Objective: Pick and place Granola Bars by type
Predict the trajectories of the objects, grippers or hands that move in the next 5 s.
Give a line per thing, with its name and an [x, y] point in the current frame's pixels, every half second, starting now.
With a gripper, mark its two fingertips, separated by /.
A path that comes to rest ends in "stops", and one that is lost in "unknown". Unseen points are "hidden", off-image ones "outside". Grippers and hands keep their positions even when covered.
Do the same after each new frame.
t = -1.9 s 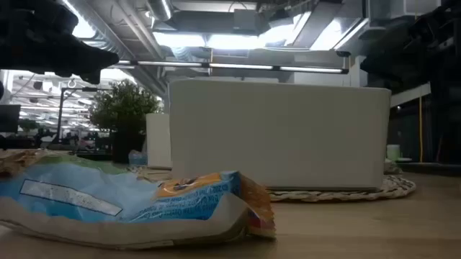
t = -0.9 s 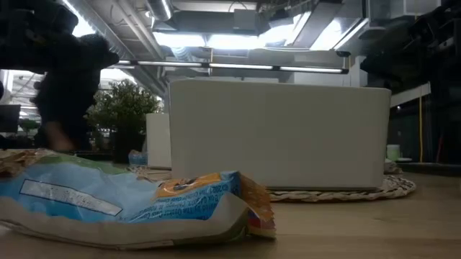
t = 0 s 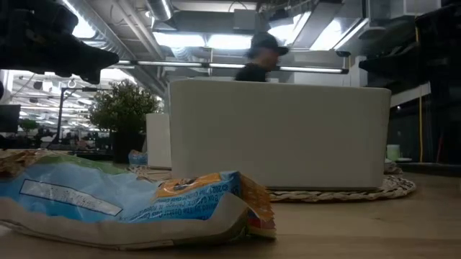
wrapped granola bar: [382, 167] [382, 167] [382, 167] [382, 167] [382, 167] [382, 167] [382, 167] [382, 167] hidden hidden [292, 10]
robot's left gripper: [117, 60]/[117, 59] [117, 60]/[117, 59] [124, 34]/[124, 34] outside outside [145, 11]/[147, 11] [144, 13]/[147, 14] [146, 13]/[148, 13] [146, 12]/[149, 12] [146, 12]/[149, 12] [147, 8]/[150, 8]
robot's right gripper: [360, 65]/[358, 65] [355, 56]/[354, 60] [357, 48]/[357, 54] [365, 14]/[364, 20] [344, 8]/[349, 18] [352, 79]/[375, 90] [359, 144]/[387, 150] [375, 168]/[397, 172] [358, 157]/[361, 158] [321, 24]/[322, 26] outside

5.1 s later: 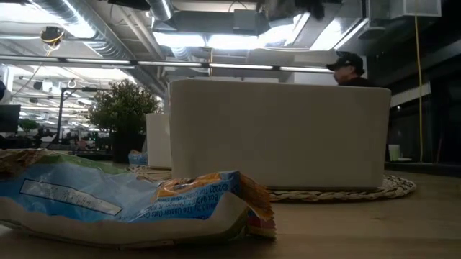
robot's right gripper: [276, 14]/[277, 16] [297, 111]/[299, 112] [295, 114]/[300, 118] [286, 59]/[289, 62] [275, 94]/[272, 94] [261, 131]/[257, 131] [257, 147]/[252, 147] [258, 164]/[254, 163] [262, 165]/[262, 164] [265, 109]/[265, 110] outside

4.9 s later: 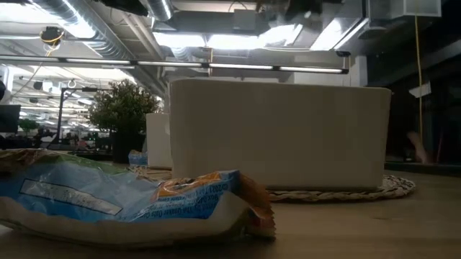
wrapped granola bar: [294, 16] hidden [281, 57] hidden hidden hidden hidden hidden hidden hidden hidden
robot's left gripper: [143, 13]/[147, 13] [147, 12]/[150, 12] [150, 11]/[153, 11] [148, 17]/[151, 17] [147, 19]/[150, 19] [147, 21]/[149, 21] [147, 21]/[150, 21] [147, 21]/[149, 21] [145, 25]/[148, 24] stops
robot's right gripper: [289, 16]/[289, 17] outside [273, 47]/[275, 48] [281, 102]/[283, 101] [282, 96]/[293, 97] outside/[336, 2] outside outside outside outside outside

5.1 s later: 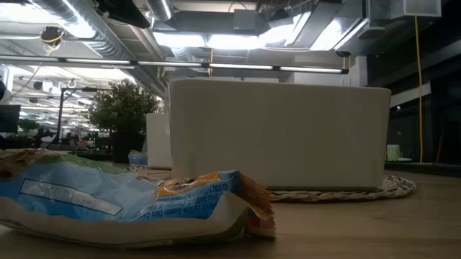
robot's left gripper: [146, 26]/[149, 26] [145, 29]/[147, 28] [143, 34]/[146, 33] [143, 34]/[146, 34] [143, 34]/[146, 34] [142, 34]/[144, 34] [136, 33]/[139, 35] stops
robot's right gripper: outside outside [282, 77]/[283, 80] [268, 44]/[278, 77] [298, 44]/[313, 50] [312, 74]/[323, 77] [329, 126]/[339, 129] [329, 150]/[341, 151] [337, 167]/[345, 166] [339, 161]/[340, 161] [324, 88]/[325, 89]

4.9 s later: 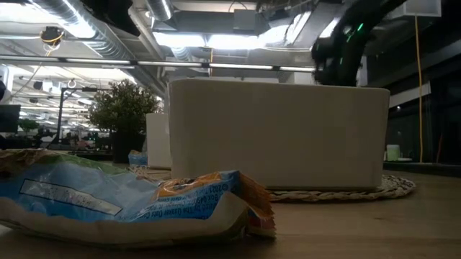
blue and red granola bar: hidden [344, 10] hidden hidden [271, 72] hidden hidden hidden hidden hidden hidden
robot's left gripper: [135, 32]/[139, 34] [137, 33]/[140, 34] [140, 33]/[143, 34] [142, 33]/[144, 34] [142, 33]/[144, 34] [144, 33]/[146, 34] [144, 33]/[145, 34] [140, 39]/[142, 39] [140, 39]/[142, 40] [138, 42]/[139, 43] [139, 42]/[140, 43]
robot's right gripper: [329, 111]/[331, 112] [320, 3]/[320, 6] outside outside [269, 75]/[271, 80] [282, 99]/[287, 107] [282, 0]/[274, 30] outside outside outside outside/[99, 52]

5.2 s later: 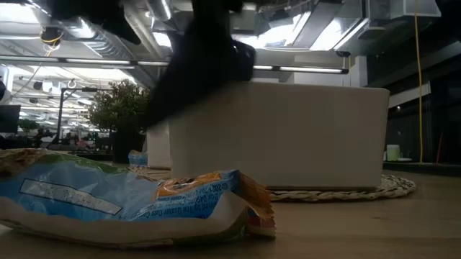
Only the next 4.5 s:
blue and orange granola bar: [130, 201] [130, 201] [130, 201] [129, 200] [122, 168] [101, 61] hidden hidden hidden [323, 18]
white plastic bin: [277, 135] [311, 132] [305, 139] stops
white plastic bin: [198, 142] [228, 145] [230, 145] [230, 145] hidden [230, 145] stops
round woven placemat: [272, 183] [291, 178] stops
robot's right gripper: [60, 46]/[136, 126] [87, 140]/[147, 168] [80, 118]/[143, 160] [149, 205]/[192, 211] [144, 219]/[164, 220] outside outside outside outside [333, 15]/[334, 16]

